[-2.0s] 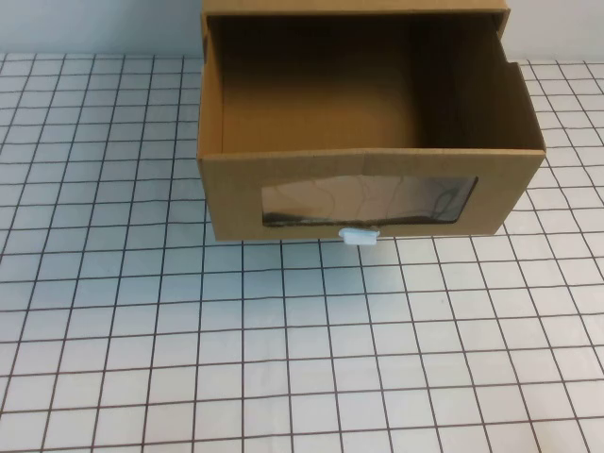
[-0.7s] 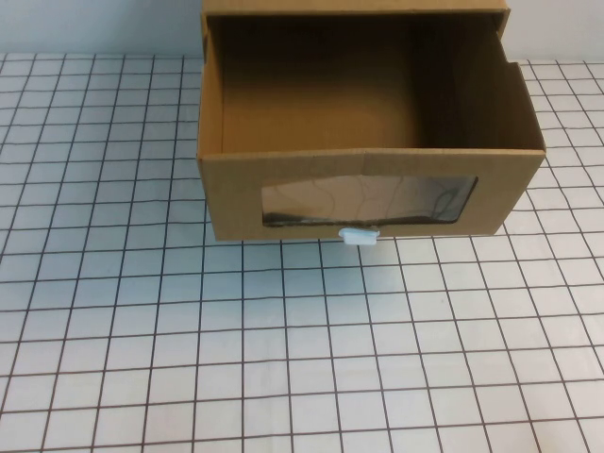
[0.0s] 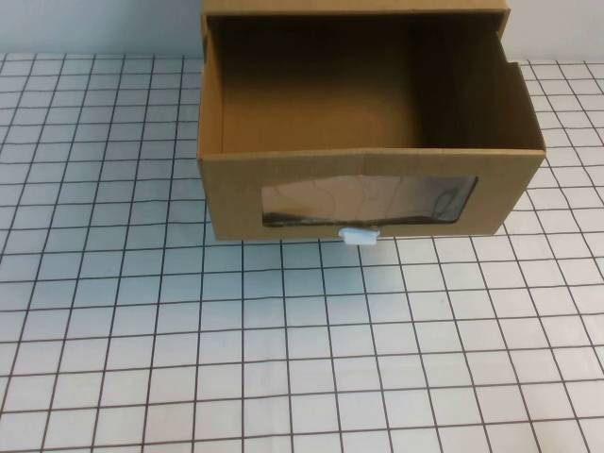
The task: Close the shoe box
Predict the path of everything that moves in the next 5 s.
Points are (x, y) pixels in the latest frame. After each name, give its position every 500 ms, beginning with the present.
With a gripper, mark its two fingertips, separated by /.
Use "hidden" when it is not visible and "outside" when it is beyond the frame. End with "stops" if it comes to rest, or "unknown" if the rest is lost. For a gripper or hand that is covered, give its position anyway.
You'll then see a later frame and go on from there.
robot's right gripper: outside outside outside outside outside outside outside outside outside (481, 146)/(481, 146) (406, 171)/(406, 171)

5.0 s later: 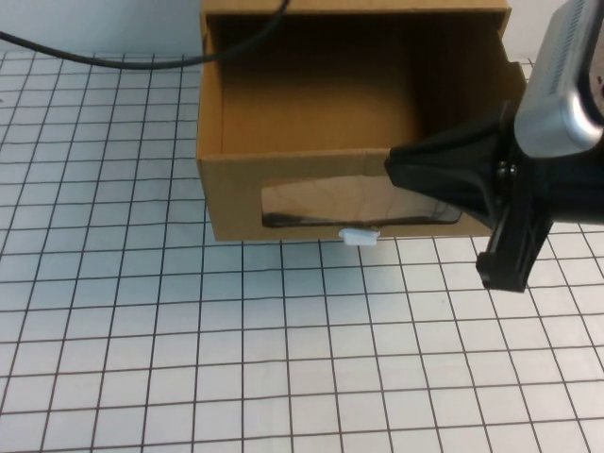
brown cardboard shoe box drawer with window: (366, 127) (366, 128) (363, 123) (357, 104) (352, 83) (351, 76) (352, 74) (352, 71) stops
robot's left gripper: outside outside (321, 2)/(321, 2) (321, 2)/(321, 2) (321, 6)/(321, 6) (322, 8)/(322, 8) outside outside outside outside outside
robot's right gripper: (406, 171)/(406, 171) (392, 243)/(392, 243) (353, 289)/(353, 289) (339, 230)/(339, 230) (346, 178)/(346, 178) (355, 164)/(355, 164) (340, 172)/(340, 172) (364, 71)/(364, 71) (369, 2)/(369, 2) outside outside

